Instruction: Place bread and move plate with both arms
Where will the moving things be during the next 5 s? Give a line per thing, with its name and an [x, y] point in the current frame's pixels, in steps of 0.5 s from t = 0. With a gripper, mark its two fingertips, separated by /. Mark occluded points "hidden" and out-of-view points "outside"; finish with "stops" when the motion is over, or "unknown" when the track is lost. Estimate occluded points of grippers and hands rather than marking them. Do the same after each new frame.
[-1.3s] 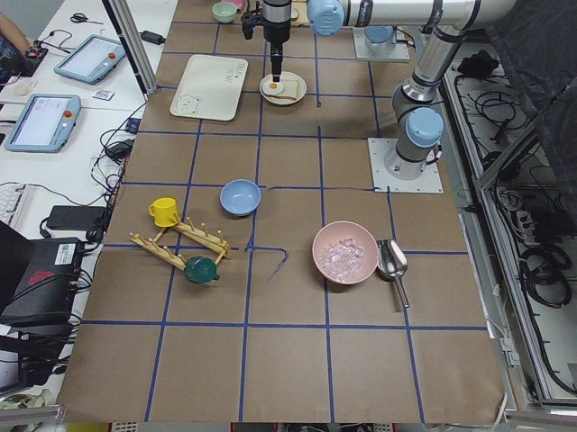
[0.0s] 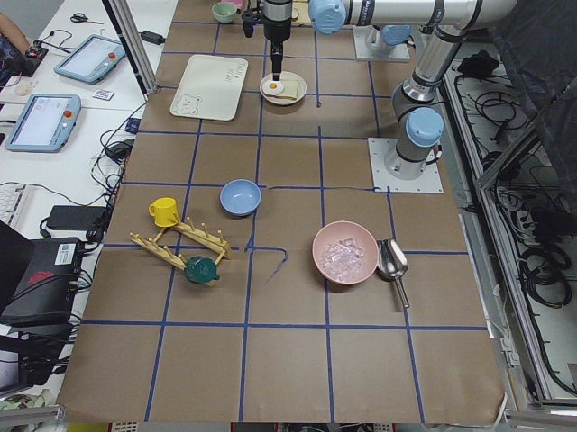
plain bread slice: [292, 13] [292, 13] [292, 13] [292, 13] [292, 13] [292, 13] [292, 13] [292, 12] [291, 12] [290, 11] [288, 33]
robot's right gripper: outside outside outside [270, 8]/outside [280, 23]/[282, 11] [284, 24]/[285, 16] [289, 22]/[289, 21] [289, 18]/[289, 17] [286, 12]/[286, 11] [286, 11]/[286, 10] [287, 19]/[287, 19]

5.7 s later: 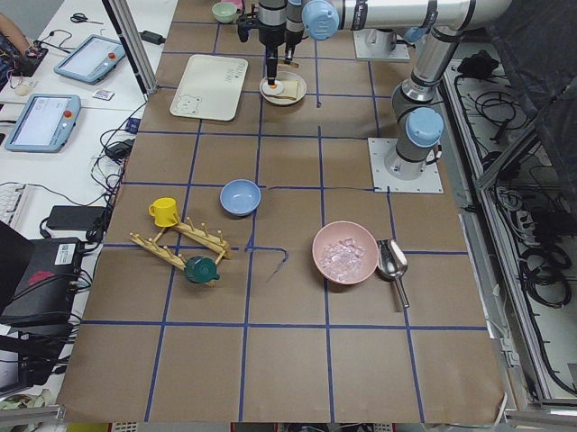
plain bread slice: [286, 64] [285, 73] [284, 82] [284, 85] [285, 85] [285, 85] [285, 85] [285, 85] hidden hidden hidden
robot's left gripper: [272, 86]/[271, 69] [272, 87]/[271, 69] [272, 87]/[271, 70] [271, 91]/[271, 74] [272, 96]/[271, 79] [275, 102]/[274, 84] [278, 103]/[279, 85] [275, 106]/[277, 89] [277, 109]/[278, 98] [280, 112]/[281, 102] [281, 112]/[282, 103]
robot's right gripper: [287, 63]/[287, 63] [288, 77]/[288, 76] [287, 80]/[288, 79] [263, 52]/[265, 44] [252, 10]/outside outside outside outside stops

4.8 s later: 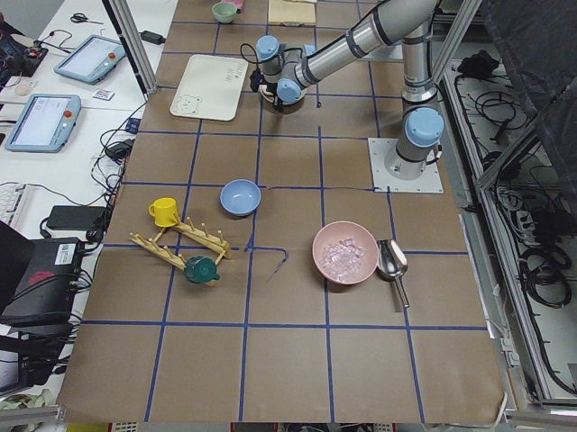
round cream plate: [283, 88] [282, 86] [277, 81] [263, 73] [246, 71] [227, 73] [211, 79] [208, 82] stops
bread slice with fried egg: [282, 89] [281, 86] [280, 85] hidden hidden hidden hidden hidden hidden [207, 84] [207, 84]
robot's left gripper: [281, 112]/[282, 102] [282, 108]/[282, 107] [280, 100]/[280, 99] [269, 91]/[269, 91] [246, 87]/[246, 86] [221, 91]/[221, 90] [211, 98]/[211, 97] [205, 100]/[205, 95] [199, 100]/[200, 80] [211, 99]/[210, 78] [238, 93]/[236, 74]

